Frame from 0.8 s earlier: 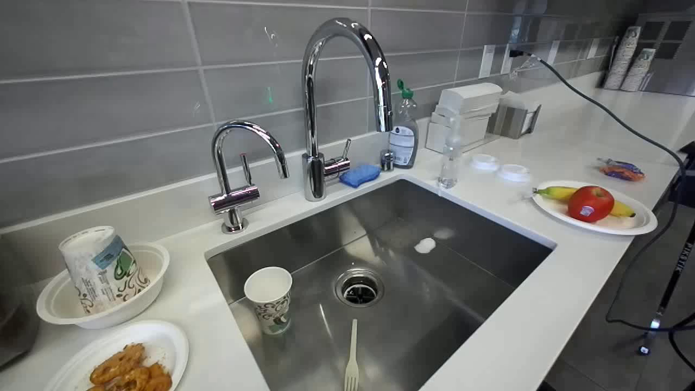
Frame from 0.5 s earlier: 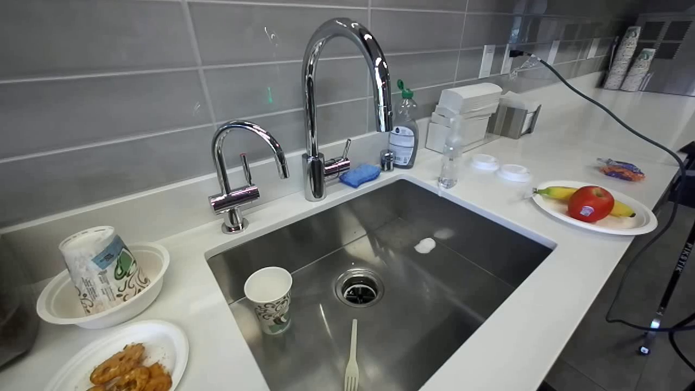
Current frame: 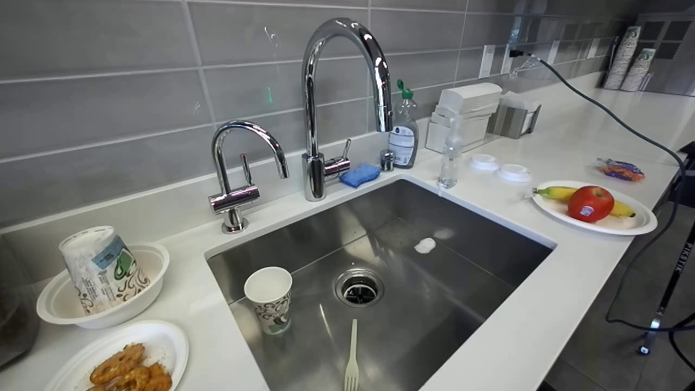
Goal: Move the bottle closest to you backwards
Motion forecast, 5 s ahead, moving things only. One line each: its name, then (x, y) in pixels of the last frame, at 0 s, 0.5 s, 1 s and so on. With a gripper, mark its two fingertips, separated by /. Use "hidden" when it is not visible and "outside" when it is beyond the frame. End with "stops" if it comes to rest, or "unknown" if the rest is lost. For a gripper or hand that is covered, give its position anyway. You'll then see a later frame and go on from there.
gripper: outside outside (537, 5)/(490, 6) (514, 44)/(466, 46) (504, 57)/(458, 58) (500, 67)/(456, 66) (495, 91)/(454, 90) (490, 99)/(450, 97) (478, 110)/(441, 105) (469, 119)/(449, 116) (465, 120)/(453, 119)

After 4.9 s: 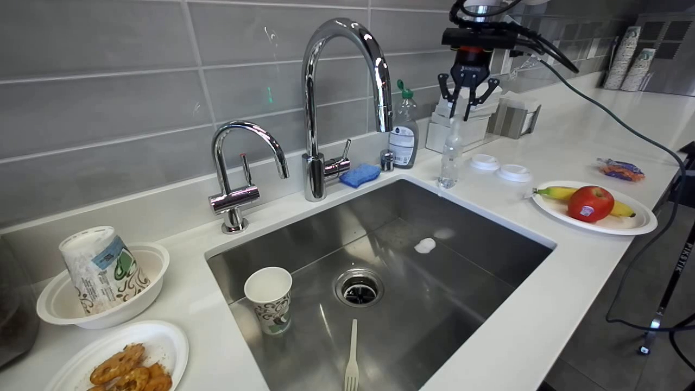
clear pump bottle: (452, 153) (452, 131) (447, 122) (443, 118) (440, 119) (432, 123) (427, 127) (422, 130) (419, 131) stops
gripper: (465, 120)/(453, 119) (464, 97)/(452, 96) (458, 79)/(446, 80) (455, 82)/(444, 83) (451, 85)/(441, 86) (442, 88)/(433, 89) (436, 94)/(428, 94) (430, 97)/(422, 98) (427, 97)/(420, 99) (426, 102)/(419, 104) (432, 85)/(412, 87)

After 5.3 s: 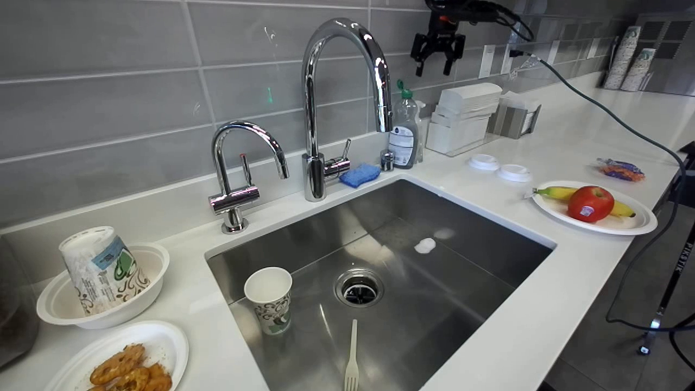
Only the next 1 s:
gripper: (445, 75)/(420, 77) (471, 48)/(439, 50) (497, 22)/(459, 23)

